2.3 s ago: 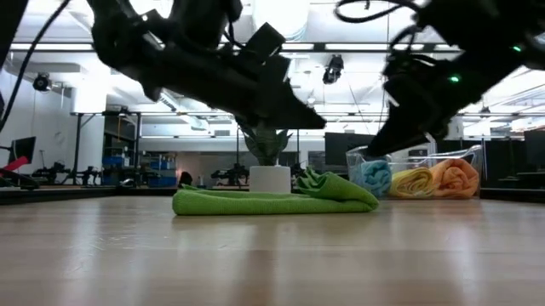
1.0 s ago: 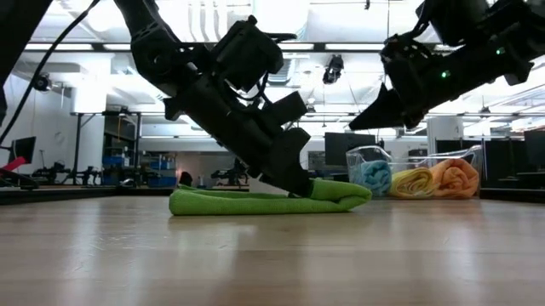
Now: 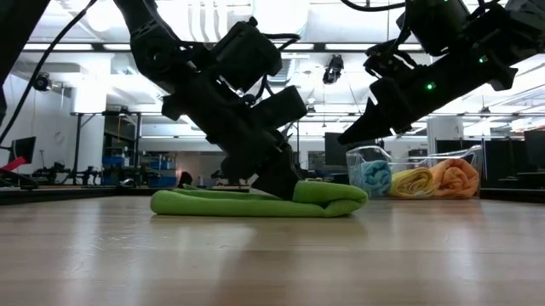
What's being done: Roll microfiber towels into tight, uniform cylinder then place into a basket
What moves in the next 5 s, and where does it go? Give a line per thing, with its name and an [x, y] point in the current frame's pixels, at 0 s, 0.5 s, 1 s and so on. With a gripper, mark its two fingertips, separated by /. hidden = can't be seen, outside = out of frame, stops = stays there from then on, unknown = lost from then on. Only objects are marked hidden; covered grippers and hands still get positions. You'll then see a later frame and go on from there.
green microfiber towel: [264, 201] [267, 201] [271, 201] [270, 200] [280, 200] [316, 199] [326, 198] [336, 197] [340, 196] stops
robot's left gripper: [312, 212]/[312, 212] [316, 208]/[316, 208] [318, 201]/[318, 201] [314, 204]/[314, 204] [316, 203]/[316, 203] [335, 152]/[335, 152] [352, 193]/[352, 193] [355, 150]/[355, 150] [381, 173]/[381, 173] [388, 189]/[388, 189] [382, 205]/[382, 205]
robot's right gripper: [339, 141]/[339, 141] [357, 161]/[359, 164] [347, 184]/[365, 198] [329, 190]/[347, 206] [343, 206]/[345, 208] [382, 202]/[383, 203] [399, 183]/[399, 183] [393, 184]/[394, 184] [388, 182]/[388, 182] stops

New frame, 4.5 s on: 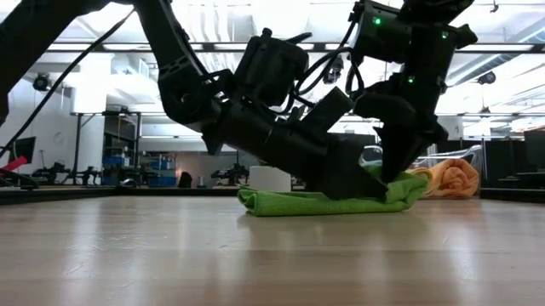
green microfiber towel: [340, 196] [343, 195] [357, 193] [377, 193] [374, 193] [361, 195] [353, 196] [346, 197] [344, 197] [334, 197] [328, 197]
robot's left gripper: [388, 189]/[388, 189] [382, 205]/[382, 205] [378, 175]/[378, 175] [368, 195]/[368, 195] [371, 201]/[371, 201] [372, 200]/[372, 200] [373, 198]/[373, 198] [374, 196]/[374, 196] [373, 195]/[373, 195] [322, 183]/[322, 183] [254, 186]/[254, 186]
robot's right gripper: [387, 182]/[387, 182] [385, 181]/[385, 181] [402, 180]/[402, 180] [424, 182]/[424, 182] [424, 186]/[424, 186] [391, 181]/[391, 181] [381, 188]/[381, 188] [374, 188]/[378, 186] [370, 185]/[376, 183] [357, 174]/[363, 173] [352, 173]/[359, 173]

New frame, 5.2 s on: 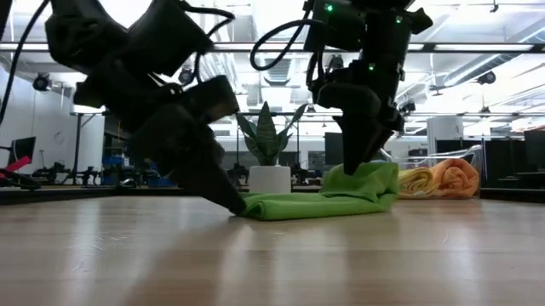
green microfiber towel: [328, 197] [331, 194] [331, 193] [321, 196] [322, 196] [320, 191] [316, 191] [315, 191] [307, 192] [296, 192] [289, 193]
robot's left gripper: [244, 204]/[244, 204] [248, 212]/[248, 212] [250, 216]/[250, 216] [228, 196]/[228, 196] [229, 223]/[229, 223] [226, 228]/[226, 228] [200, 212]/[200, 212] [285, 154]/[285, 154] [300, 208]/[300, 208] [288, 209]/[288, 209] [289, 208]/[289, 208]
robot's right gripper: [350, 173]/[356, 173] [348, 173]/[354, 172] [347, 173]/[352, 173] [346, 173]/[352, 173] [345, 173]/[351, 173] [335, 170]/[342, 171] [332, 168]/[339, 170] [331, 169]/[337, 170] [331, 169]/[338, 171] [319, 164]/[325, 166] [291, 167]/[298, 171]

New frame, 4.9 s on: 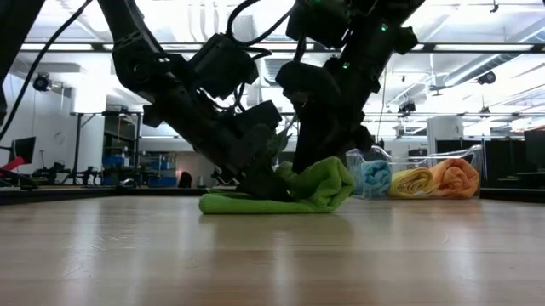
green microfiber towel: [287, 193] [298, 194] [307, 198] [308, 197] [311, 194] [314, 191] [314, 191] [320, 194] [313, 192] [308, 191] [308, 191]
robot's left gripper: [289, 208]/[289, 208] [289, 208]/[289, 208] [289, 206]/[289, 206] [291, 205]/[291, 205] [291, 205]/[291, 205] [307, 179]/[307, 179] [345, 161]/[345, 161] [376, 199]/[376, 199] [361, 193]/[361, 193] [345, 177]/[345, 177] [318, 189]/[318, 189]
robot's right gripper: [298, 170]/[304, 174] [274, 160]/[280, 164] [365, 151]/[370, 151] [372, 186]/[385, 193] [363, 199]/[377, 206] [363, 175]/[364, 175] [359, 169]/[359, 169] [361, 173]/[361, 173] [347, 173]/[347, 173] stops

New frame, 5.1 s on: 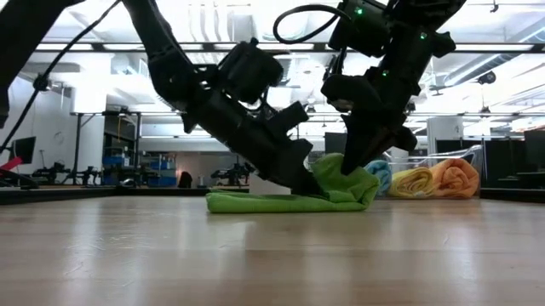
green microfiber towel: [307, 191] [325, 189] [338, 189] [334, 196] [331, 196] [330, 195] [333, 191] [339, 184] [346, 186] [351, 190] [347, 192]
robot's left gripper: [319, 191]/[319, 191] [308, 174]/[308, 174] [303, 157]/[303, 157] [304, 157]/[304, 157] [282, 165]/[282, 165] [247, 192]/[247, 192] [267, 217]/[267, 217] [262, 217]/[262, 217] [256, 209]/[256, 209] [263, 203]/[263, 203] [267, 200]/[267, 200]
robot's right gripper: [346, 173]/[346, 173] [347, 174]/[347, 174] [391, 174]/[391, 174] [377, 192]/[377, 192] [369, 193]/[369, 193] [366, 191]/[366, 190] [361, 181]/[361, 181] [358, 164]/[358, 164] [398, 161]/[398, 161] [407, 177]/[407, 177] [394, 181]/[394, 181]

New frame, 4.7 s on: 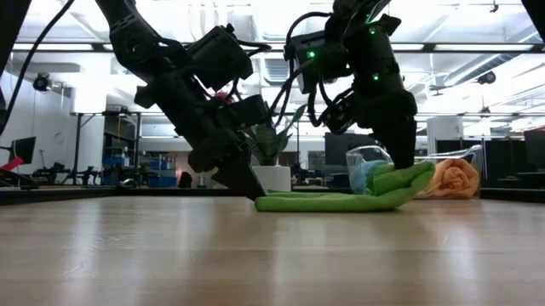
green microfiber towel: [353, 192] [343, 191] [341, 191] [343, 191] [344, 190] [342, 191] [343, 191] [342, 189] [333, 193] stops
robot's left gripper: [264, 203]/[264, 203] [267, 200]/[267, 200] [260, 204]/[260, 204] [269, 171]/[269, 171] [293, 171]/[293, 171] [361, 174]/[361, 174] [376, 187]/[376, 187] [376, 202]/[376, 202] [368, 212]/[368, 212] [363, 216]/[363, 216] [361, 217]/[361, 217]
robot's right gripper: [409, 178]/[409, 178] [385, 182]/[385, 182] [389, 176]/[389, 176] [391, 169]/[391, 169] [385, 169]/[385, 169] [380, 170]/[380, 170] [385, 171]/[385, 171] [383, 163]/[383, 163] [355, 177]/[355, 177] [347, 183]/[347, 183] [351, 177]/[346, 176]

